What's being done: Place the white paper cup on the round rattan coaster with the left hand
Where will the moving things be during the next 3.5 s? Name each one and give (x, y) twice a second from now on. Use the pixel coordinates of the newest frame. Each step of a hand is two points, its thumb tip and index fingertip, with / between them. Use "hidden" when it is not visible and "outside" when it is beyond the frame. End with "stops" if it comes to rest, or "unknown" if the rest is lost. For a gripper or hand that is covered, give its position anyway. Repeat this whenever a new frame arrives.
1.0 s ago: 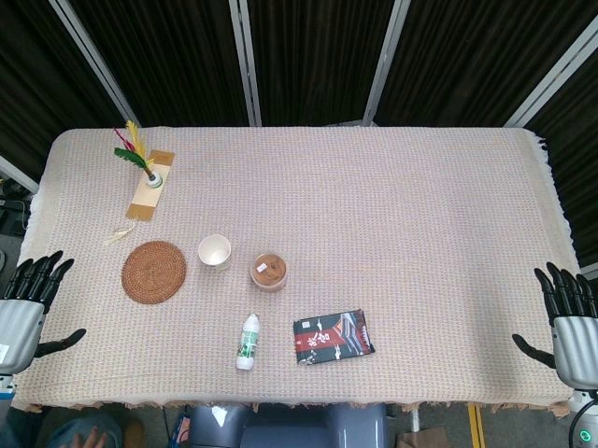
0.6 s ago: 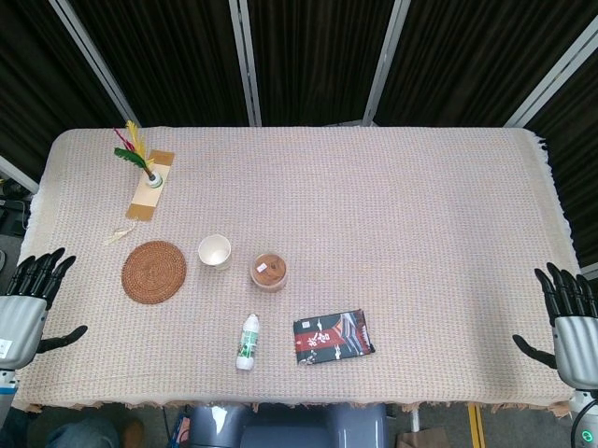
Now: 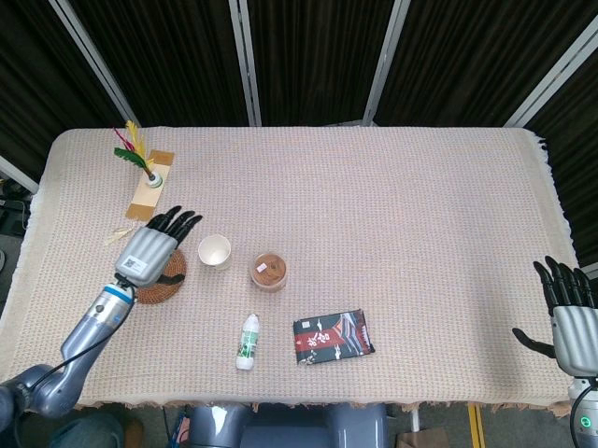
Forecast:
white paper cup: (215, 253) (215, 253) (218, 258) (186, 250) (153, 258) (143, 266) stops
left robot hand: (183, 277)/(201, 217) (206, 273)/(224, 229) (215, 273)/(226, 244) (186, 265)/(193, 234) (153, 273)/(157, 242) (141, 282)/(147, 239) (128, 286)/(133, 221) (109, 290)/(105, 220)
right robot hand: (514, 329)/(534, 262) (520, 325)/(543, 259) (523, 324)/(548, 257) (521, 327)/(544, 259) (517, 329)/(538, 262) (515, 329)/(536, 262) (517, 330)/(540, 262) (518, 331)/(542, 264)

